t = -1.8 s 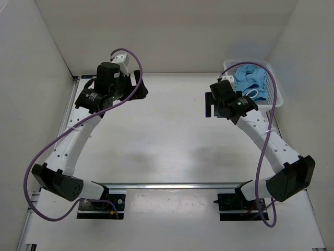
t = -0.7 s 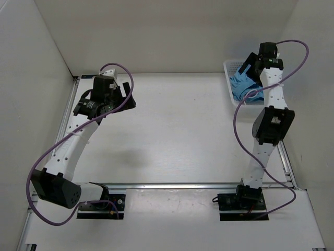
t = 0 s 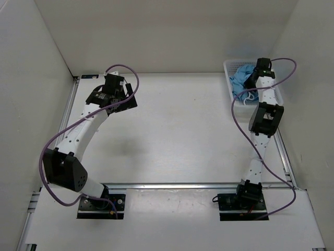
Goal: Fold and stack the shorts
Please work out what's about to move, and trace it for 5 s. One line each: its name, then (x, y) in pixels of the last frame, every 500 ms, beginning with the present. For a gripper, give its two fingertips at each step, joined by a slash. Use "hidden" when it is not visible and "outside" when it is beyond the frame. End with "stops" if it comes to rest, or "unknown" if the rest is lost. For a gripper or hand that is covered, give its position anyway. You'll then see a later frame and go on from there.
blue shorts: (251, 84) (229, 62) (169, 128) (165, 134) (164, 138) (155, 119) (157, 108) (169, 112) stops
robot's left gripper: (116, 110)/(133, 104) (118, 112)/(134, 104) (86, 98)/(101, 86) (128, 140)/(137, 135) (135, 167)/(149, 159) (141, 157)/(142, 157) (116, 78)/(131, 72) (129, 126)/(129, 126) (123, 128)/(137, 121) (132, 128)/(132, 128) (127, 124)/(127, 124)
robot's right gripper: (246, 88)/(246, 89) (238, 27)/(239, 28) (180, 85)/(193, 85) (210, 122)/(212, 123) (188, 153)/(202, 158) (186, 140)/(186, 140) (193, 75)/(193, 75) (206, 131)/(216, 133) (208, 136)/(219, 144) (199, 138)/(207, 147) (197, 132)/(197, 132)

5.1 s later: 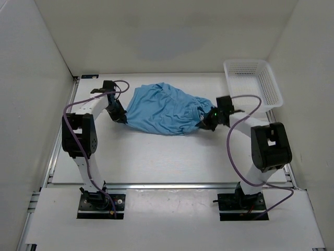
blue shorts: (166, 111) (167, 97) (169, 122) (169, 123) (169, 123) (169, 123) (172, 121) (173, 120) stops
robot's left gripper: (126, 122)/(126, 122) (114, 91)/(114, 91) (113, 142)/(125, 134) (112, 147)/(126, 137) (116, 151)/(127, 143) (125, 137)/(125, 137) (128, 129)/(128, 129) stops
robot's right gripper: (197, 125)/(197, 125) (210, 85)/(210, 85) (207, 127)/(220, 134) (210, 136)/(223, 144) (205, 146)/(216, 157) (206, 148)/(207, 150) (207, 134)/(218, 146) (213, 138)/(225, 149) (206, 143)/(214, 154) (206, 130)/(213, 140) (210, 137)/(219, 147)

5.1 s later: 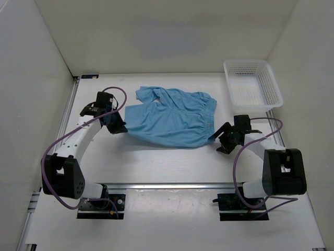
blue shorts: (173, 118) (171, 112) (170, 103) (164, 113) (165, 127) (173, 132) (173, 132) (173, 132) (172, 130) (171, 126) (170, 123)
robot's left gripper: (126, 130)/(126, 130) (124, 115)/(124, 115) (98, 79)/(98, 79) (50, 83)/(50, 83) (101, 71)/(101, 71) (109, 101)/(122, 93) (120, 112)/(128, 108) (117, 100)/(127, 94) (119, 102)/(124, 99) (118, 99)/(118, 99) (113, 90)/(121, 82)
robot's right gripper: (209, 138)/(217, 149) (210, 124)/(210, 124) (229, 92)/(230, 92) (241, 95)/(241, 95) (221, 97)/(221, 97) (202, 94)/(217, 101) (210, 113)/(211, 113) (193, 90)/(199, 91) (194, 97)/(195, 97) (198, 89)/(198, 89) (198, 72)/(206, 78)

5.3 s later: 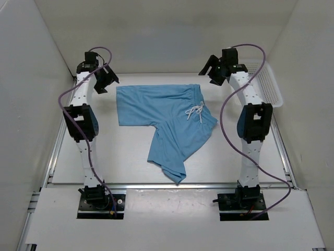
blue shorts: (169, 121) (169, 121) (169, 121) (167, 120) (163, 121) (161, 122) (161, 122) (164, 124) (169, 126) (166, 115) (169, 111)
robot's left gripper: (108, 91)/(118, 82) (145, 140)/(159, 138) (153, 157)/(153, 157) (141, 147)/(141, 147) (116, 133)/(130, 128) (127, 169)/(142, 162) (136, 172)/(146, 166) (138, 165)/(138, 164) (132, 153)/(132, 153) (130, 97)/(131, 97) (129, 91)/(142, 84)
robot's right gripper: (199, 74)/(210, 81) (209, 120)/(218, 126) (208, 128)/(220, 136) (208, 129)/(208, 129) (210, 131)/(210, 131) (211, 133)/(211, 133) (211, 133)/(211, 133) (214, 140)/(214, 140) (221, 148)/(221, 148) (218, 115)/(218, 115) (205, 93)/(217, 101)

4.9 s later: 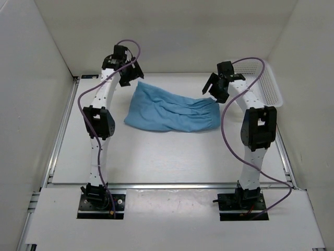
blue shorts: (169, 111) (169, 112) (169, 112) (168, 112) (166, 124) (162, 135) (161, 136) (161, 136) (161, 136) (162, 135) (164, 134)
robot's left gripper: (130, 84)/(142, 78) (119, 114)/(133, 107) (121, 124)/(134, 118) (130, 118)/(130, 118) (118, 133)/(118, 133) (109, 147)/(123, 137) (104, 134)/(118, 124) (102, 134)/(117, 125) (106, 137)/(119, 128) (110, 139)/(121, 130) (112, 137)/(123, 128)
robot's right gripper: (204, 94)/(216, 101) (209, 111)/(222, 119) (212, 119)/(223, 130) (215, 120)/(215, 120) (214, 135)/(214, 135) (210, 139)/(222, 145) (210, 130)/(210, 130) (206, 123)/(214, 126) (211, 140)/(225, 149) (207, 142)/(215, 150) (216, 140)/(216, 140)

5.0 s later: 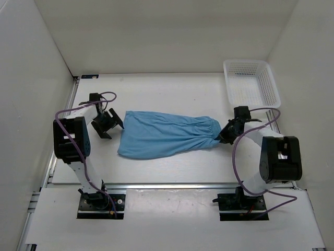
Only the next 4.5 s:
blue shorts: (164, 134) (175, 133) (168, 134) (160, 135) (155, 136) (154, 135) (154, 135) (154, 135) (149, 135) (145, 134)
robot's left gripper: (112, 137)/(123, 128) (124, 139)/(133, 132) (133, 136)/(133, 136) (135, 135)/(135, 135) (135, 135)/(135, 135) (120, 118)/(127, 114) (144, 115)/(159, 113) (152, 114)/(153, 114) (138, 108)/(139, 108) (117, 120)/(132, 115)
robot's right gripper: (216, 140)/(216, 140) (220, 119)/(221, 119) (190, 115)/(191, 115) (163, 121)/(164, 121) (139, 126)/(149, 123) (181, 122)/(185, 123) (183, 126)/(197, 131) (175, 132)/(187, 137) (167, 138)/(169, 138) (164, 134)/(178, 136)

